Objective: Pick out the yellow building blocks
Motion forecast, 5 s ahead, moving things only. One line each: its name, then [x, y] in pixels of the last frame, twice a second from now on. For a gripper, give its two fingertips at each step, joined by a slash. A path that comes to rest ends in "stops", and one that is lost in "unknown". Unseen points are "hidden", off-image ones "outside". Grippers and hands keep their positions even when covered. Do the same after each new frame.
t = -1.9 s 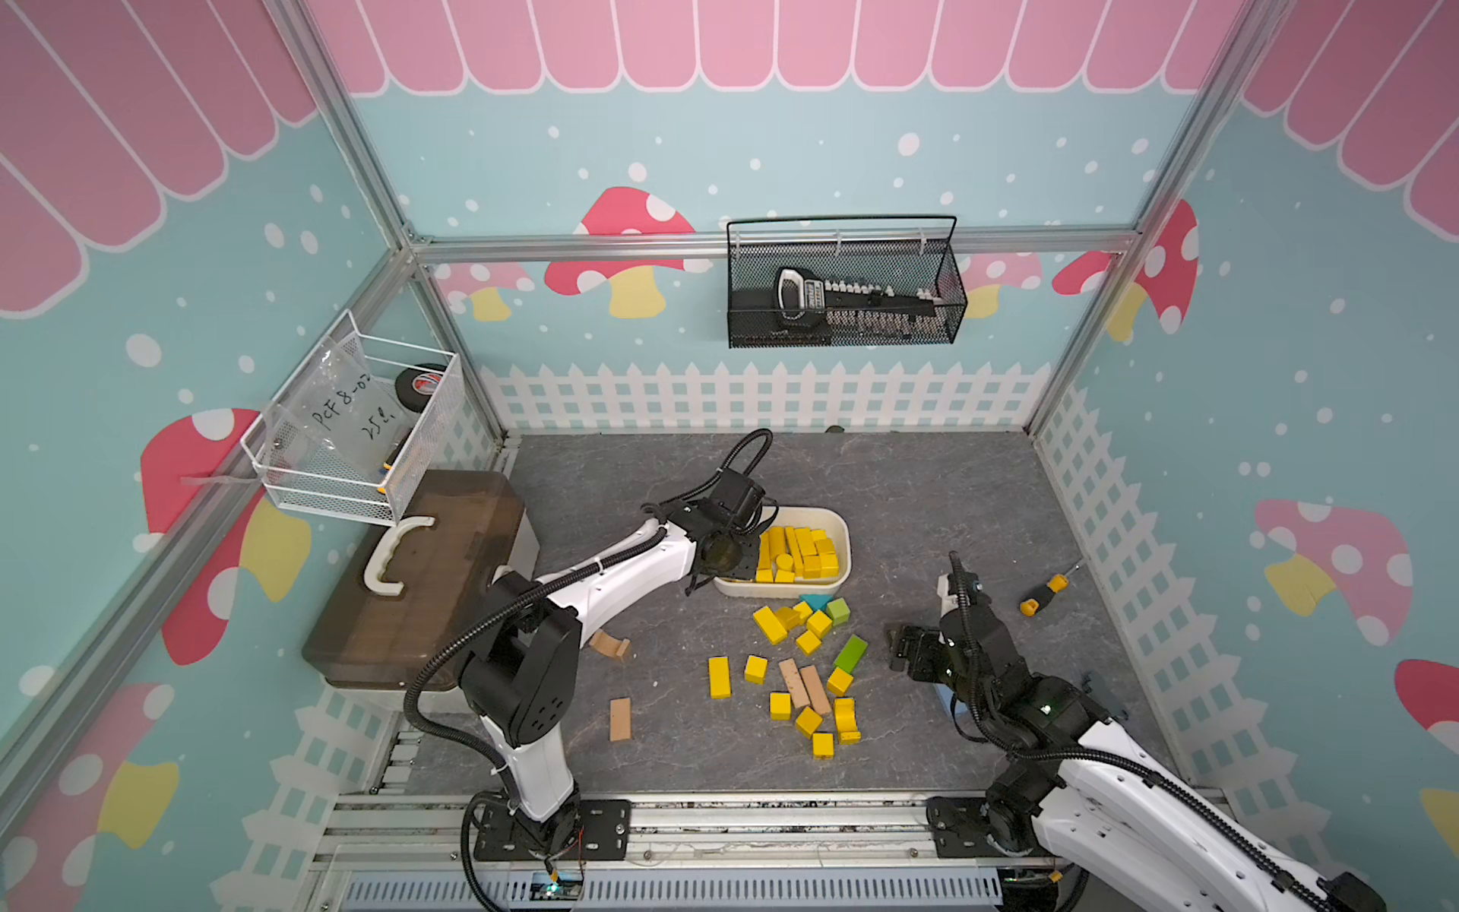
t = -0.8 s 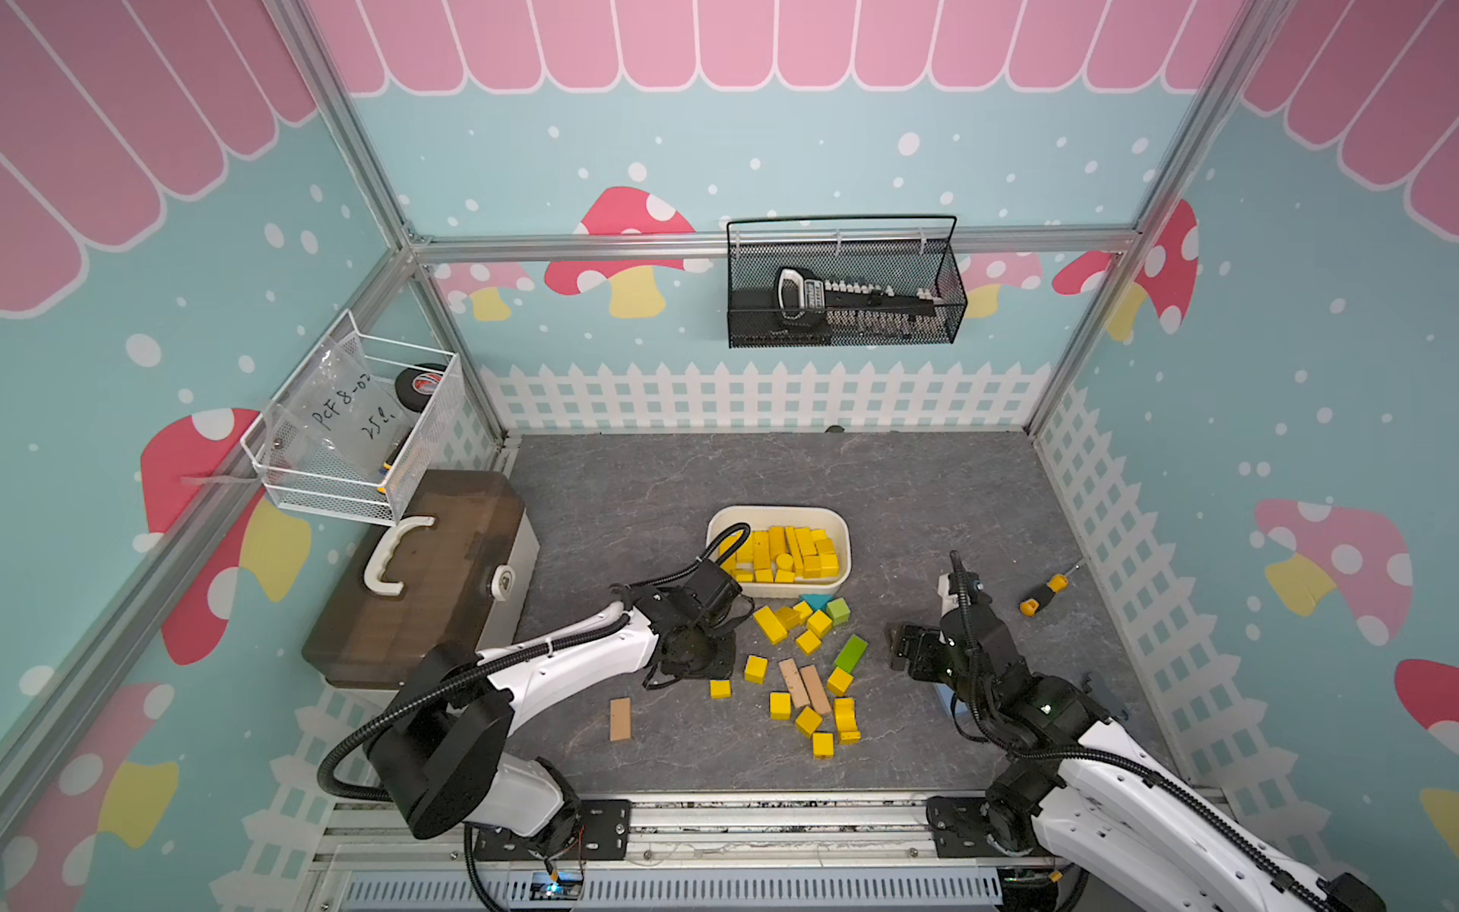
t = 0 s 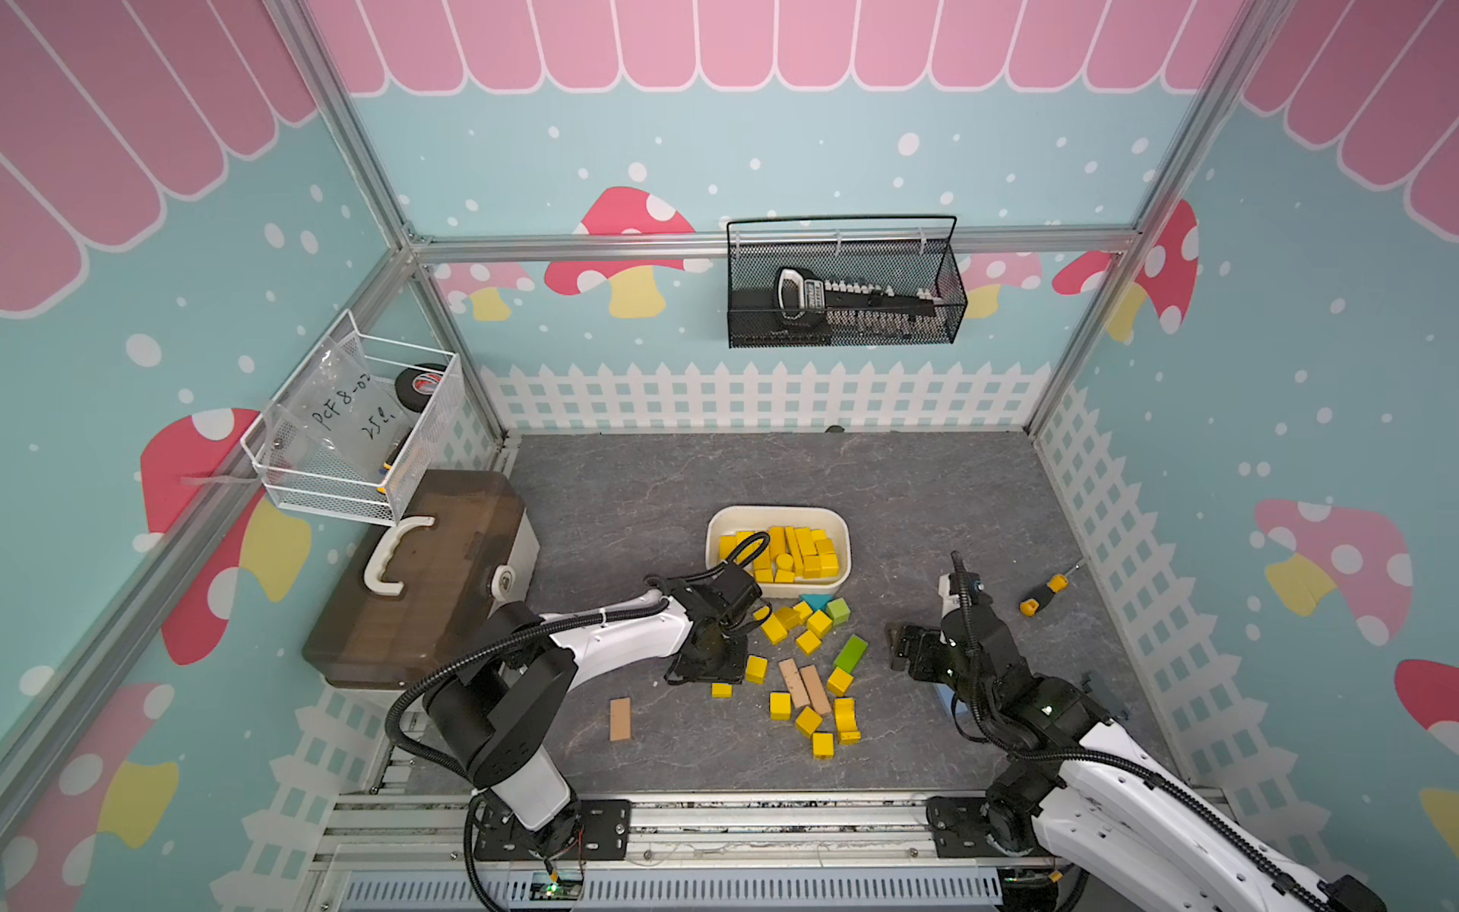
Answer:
long yellow block: [720, 677] [723, 677] [725, 666] [722, 620] [718, 575] [721, 559] stops
robot's left gripper: [713, 675]/[739, 676] [717, 675]/[736, 676] [722, 662]/[740, 664] [724, 615]/[742, 617] [714, 570]/[731, 571] [721, 546]/[738, 546] [718, 543]/[734, 545] [723, 542]/[739, 543] [718, 535]/[736, 536] stops

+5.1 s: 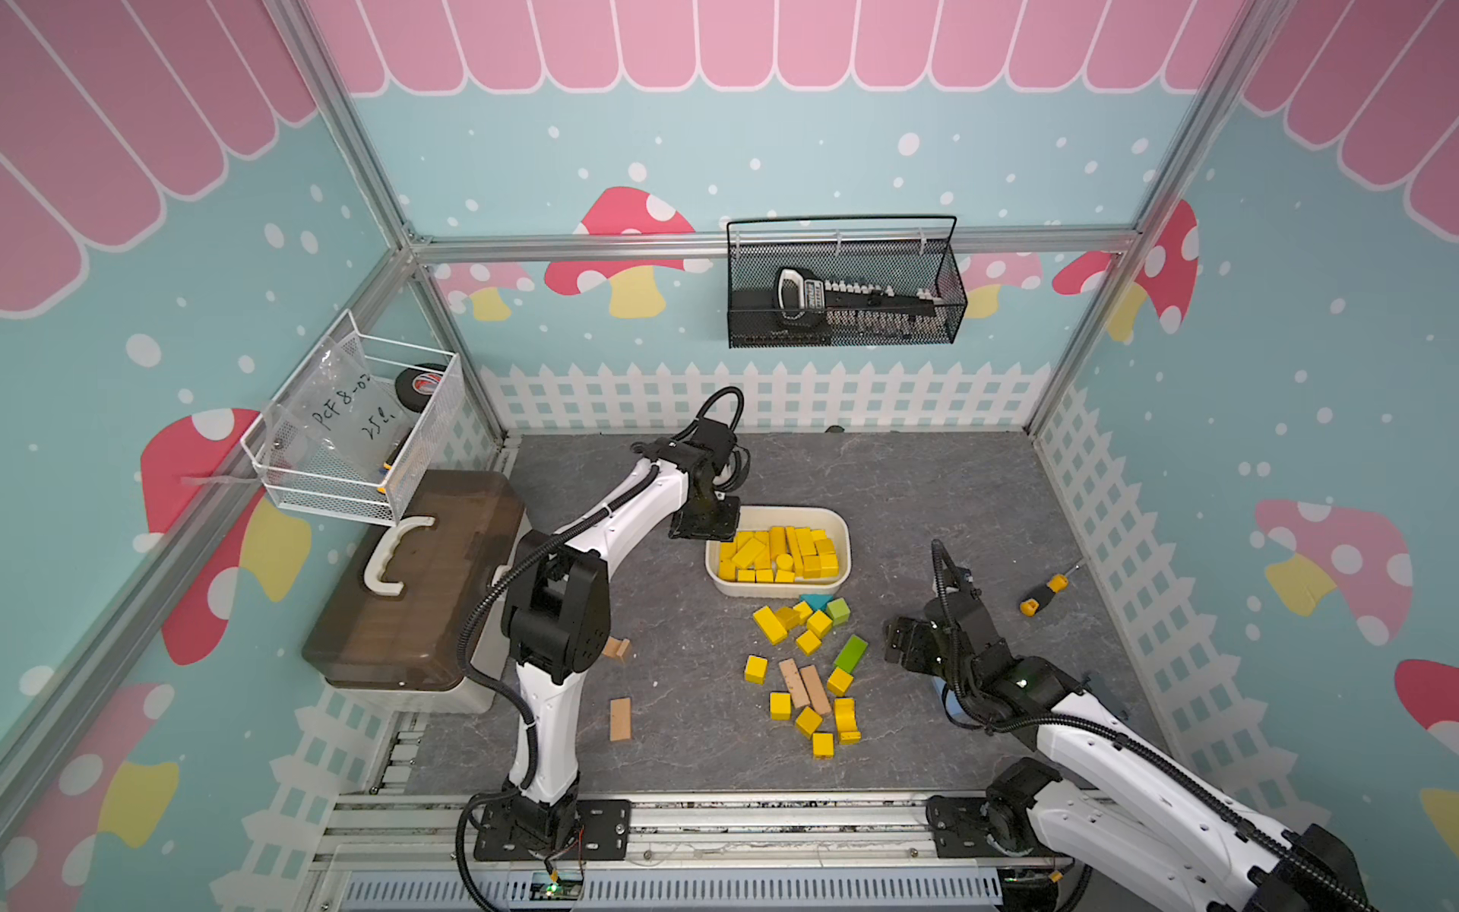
robot's right gripper: [886, 625]/[939, 636] [877, 625]/[929, 634] [854, 625]/[908, 629] [851, 624]/[905, 628] [831, 656]/[877, 657] [817, 660]/[849, 659] [813, 670]/[841, 666] [820, 671]/[844, 667] [828, 677]/[854, 674] stops

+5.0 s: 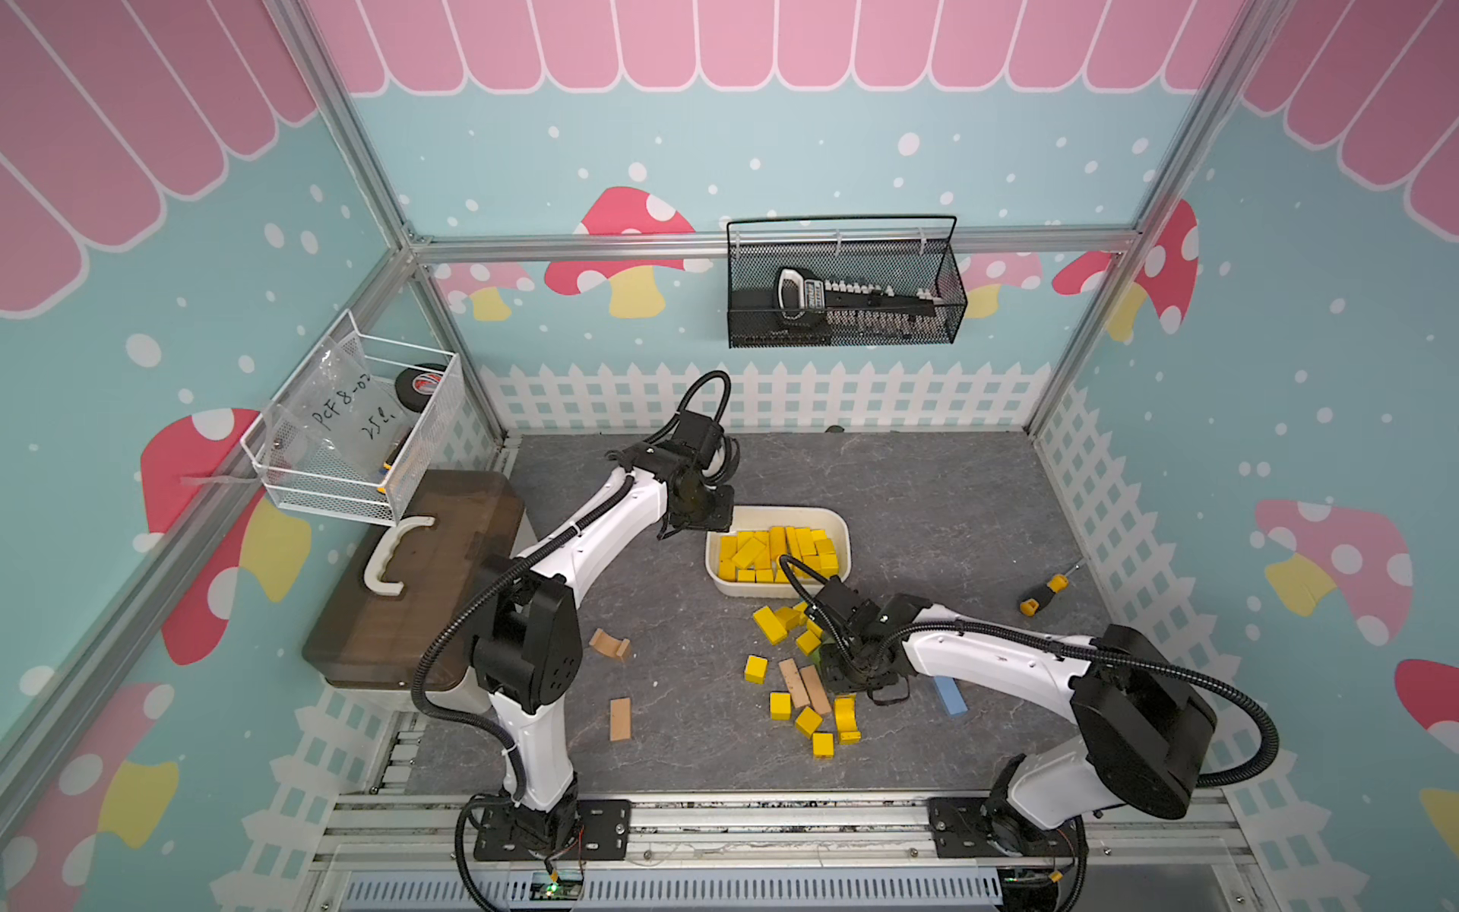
robot's right gripper: [834, 680]/[849, 678] [836, 673]/[851, 671] [816, 608]/[830, 607] [818, 558]/[832, 557] [808, 555]/[822, 554] [802, 557]/[820, 556] [800, 557]/[820, 555] [823, 583]/[844, 583] [828, 669]/[850, 666] [821, 703]/[857, 699] [829, 709]/[859, 706]

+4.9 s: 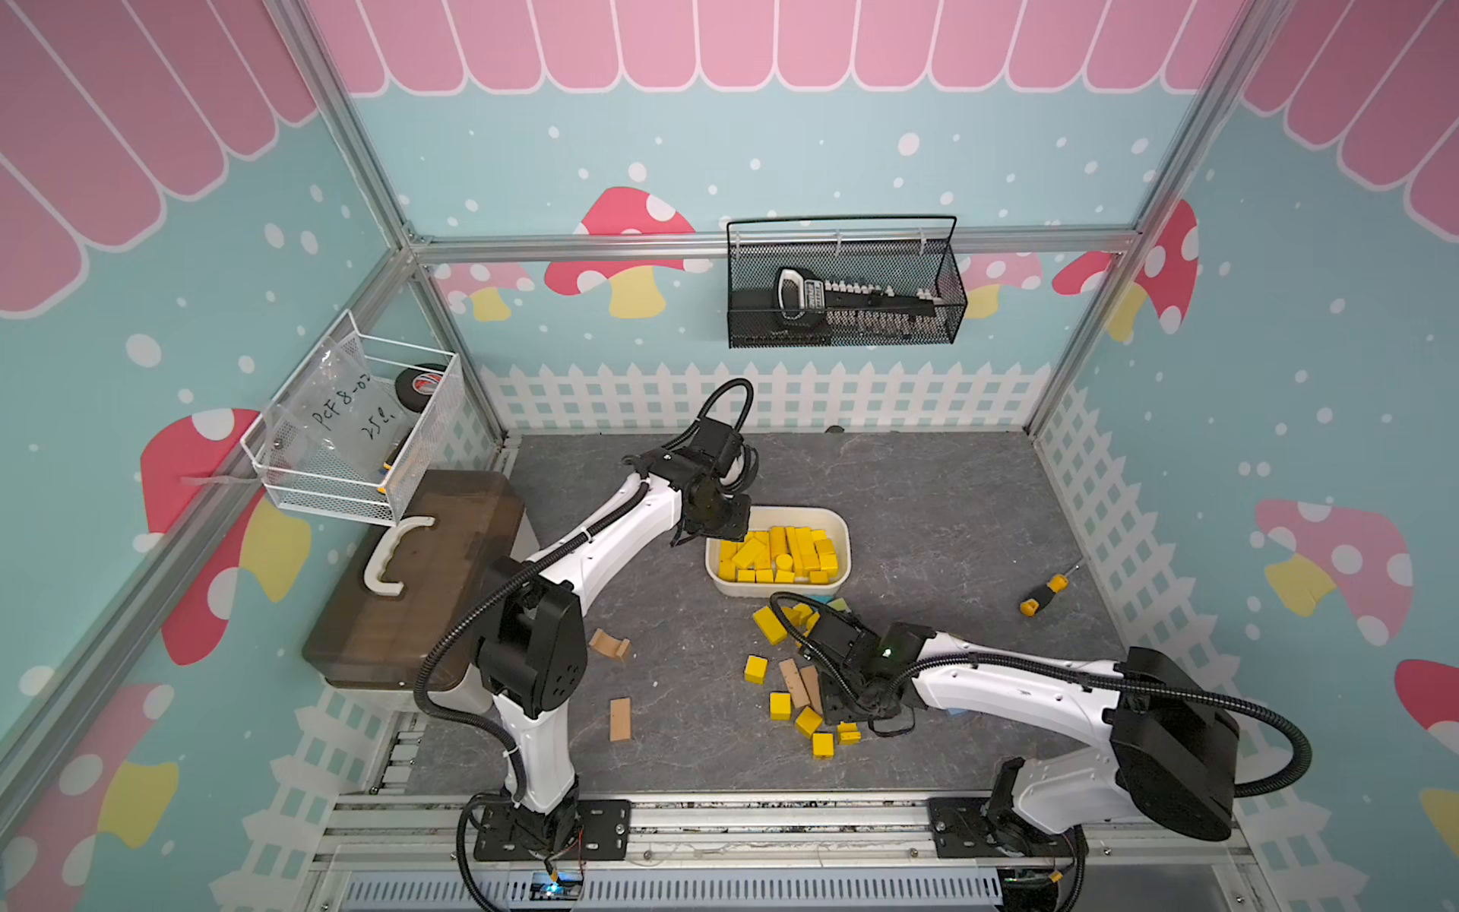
long yellow block: [846, 718] [846, 718] [846, 717] [833, 675] [810, 591] [784, 551] [758, 547] stops
robot's left gripper: [721, 526]/[746, 530] [721, 526]/[746, 530] [721, 527]/[747, 531] [721, 527]/[747, 531] [720, 523]/[746, 528] [719, 523]/[744, 527] [695, 515]/[721, 517] [684, 512]/[710, 512] [688, 513]/[713, 513] [702, 518]/[728, 519] [703, 518]/[728, 519]
robot's right gripper: [827, 706]/[858, 703] [833, 708]/[856, 705] [836, 706]/[851, 704] [822, 666]/[836, 665] [809, 573]/[822, 573] [769, 539]/[782, 539] [739, 528]/[751, 528] [717, 528]/[738, 532] [739, 530]/[762, 534] [799, 579]/[823, 580] [791, 611]/[814, 604]

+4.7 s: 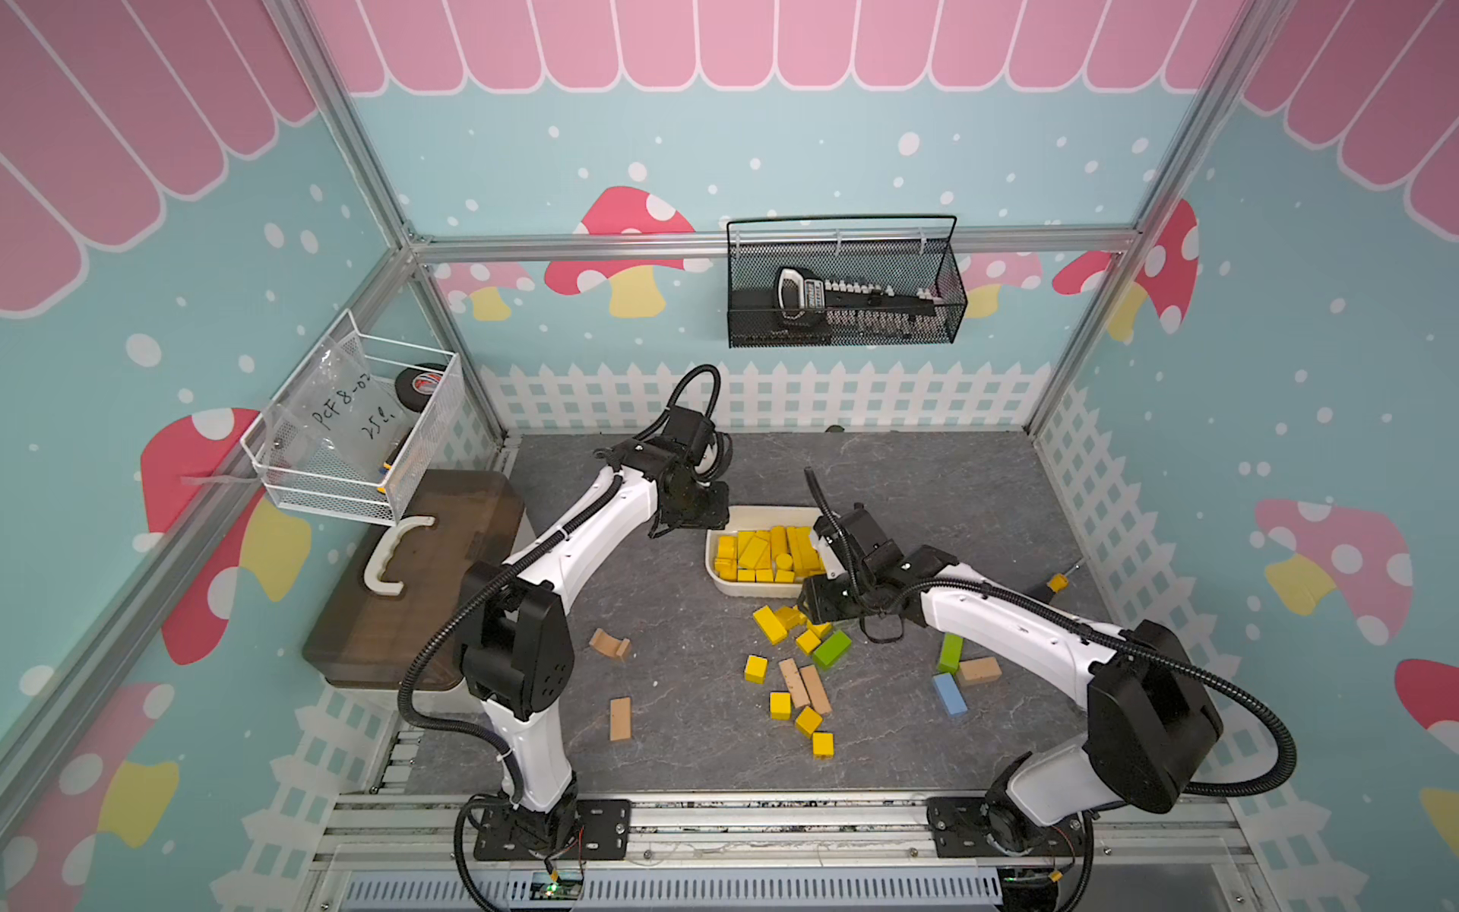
small yellow block: [789, 618] hidden hidden hidden hidden hidden hidden [759, 606] hidden [764, 561] [764, 560]
robot's right gripper: [800, 604]/[824, 600] [789, 607]/[812, 600] [780, 610]/[802, 602] [780, 616]/[800, 609] [777, 618]/[795, 612] [780, 620]/[793, 614] [770, 623]/[782, 618] [757, 596]/[769, 591] [763, 547]/[775, 544] stops

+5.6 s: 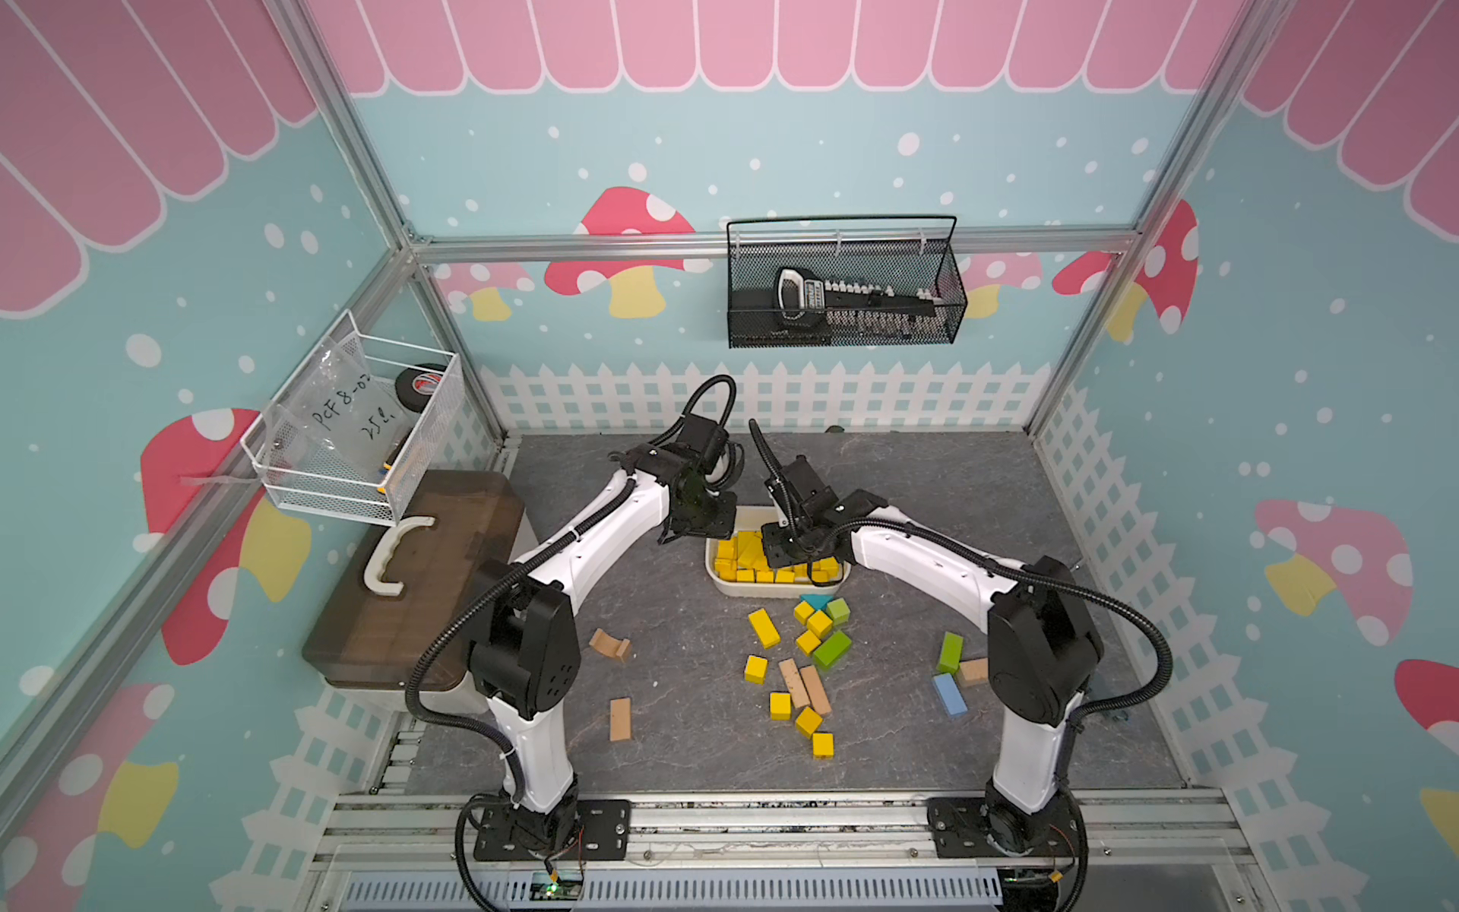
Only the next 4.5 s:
robot's left gripper: [707, 527]/[732, 529] [707, 527]/[732, 529] [730, 537]/[755, 542] [779, 571]/[801, 581] [787, 602]/[809, 614] [766, 639]/[788, 648] [833, 743]/[850, 760] [837, 780]/[854, 789] [831, 738]/[845, 740] [836, 695]/[848, 695]
robot's right gripper: [768, 549]/[785, 546] [774, 595]/[793, 590] [813, 614]/[833, 609] [884, 629]/[905, 630] stops

